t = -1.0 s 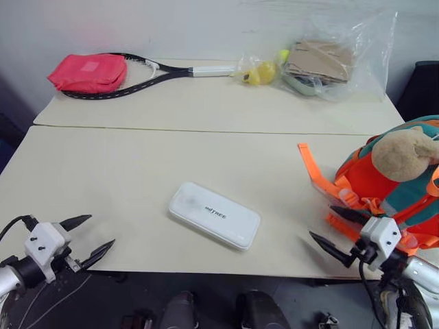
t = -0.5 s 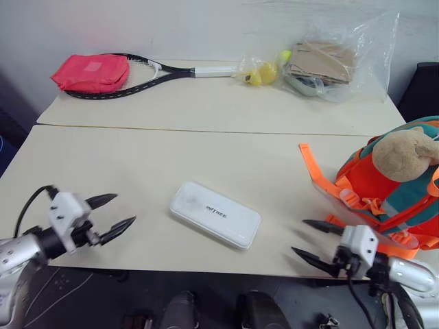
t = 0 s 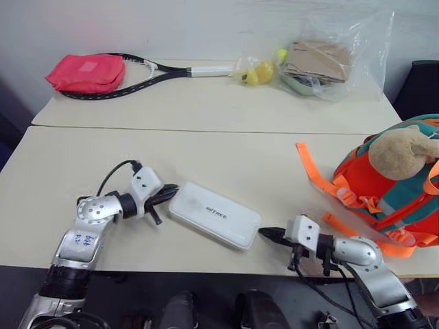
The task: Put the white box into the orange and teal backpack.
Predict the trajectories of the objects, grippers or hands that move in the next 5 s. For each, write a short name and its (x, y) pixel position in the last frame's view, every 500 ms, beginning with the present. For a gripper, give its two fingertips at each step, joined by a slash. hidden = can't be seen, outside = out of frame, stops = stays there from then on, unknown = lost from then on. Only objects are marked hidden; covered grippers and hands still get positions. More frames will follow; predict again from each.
white box: (215, 215) (219, 216) (222, 216) (222, 216) (219, 221) (222, 205) (219, 208) (201, 215) (164, 181) (134, 138) (142, 111)
orange and teal backpack: (402, 184) (402, 184) (402, 184) (402, 184) (402, 184) (402, 184) (402, 184) (400, 181) (379, 169) (317, 158) (281, 152)
beige plush keychain: (404, 155) (404, 155) (404, 155) (404, 155) (404, 155) (404, 155) (404, 155) (396, 148) (351, 125) (275, 134) (231, 142)
left gripper: (178, 185)/(179, 188) (159, 196)/(162, 199) (136, 208)/(146, 212) (180, 210)/(187, 208) (202, 227)/(208, 227) (207, 211)/(214, 212) (201, 219)/(207, 225) (185, 225)/(191, 231) (155, 193)/(161, 198) (129, 160)/(135, 165) (134, 139)/(141, 145)
right gripper: (258, 231)/(260, 229) (266, 217)/(268, 215) (276, 211)/(279, 208) (268, 219)/(270, 217) (261, 217)/(263, 214) (284, 237)/(286, 230) (336, 252)/(359, 233) (378, 210)/(409, 195) (328, 179)/(349, 169) (278, 191)/(292, 180) (250, 201)/(259, 188)

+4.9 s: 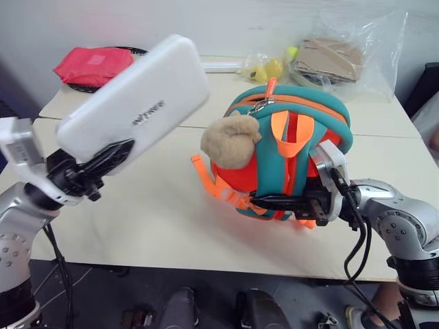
white box: (134, 106) (174, 134) hidden hidden hidden hidden hidden hidden hidden hidden hidden
beige plush keychain: (230, 141) (234, 150) (232, 147) (230, 143) (230, 145) (230, 146) (214, 141) (204, 143) (194, 144) (191, 146) (187, 148)
left gripper: (128, 136)/(134, 141) (160, 152)/(167, 161) (221, 141)/(226, 154) (243, 120)/(245, 149) (216, 120)/(215, 162) (217, 127)/(223, 160) (205, 128)/(215, 146) (185, 136)/(196, 154) (164, 144)/(177, 162) (160, 143)/(173, 162) (171, 142)/(182, 154)
right gripper: (250, 201)/(259, 188) (249, 200)/(259, 188) (244, 202)/(254, 190) (241, 200)/(251, 189) (241, 198)/(251, 187) stops

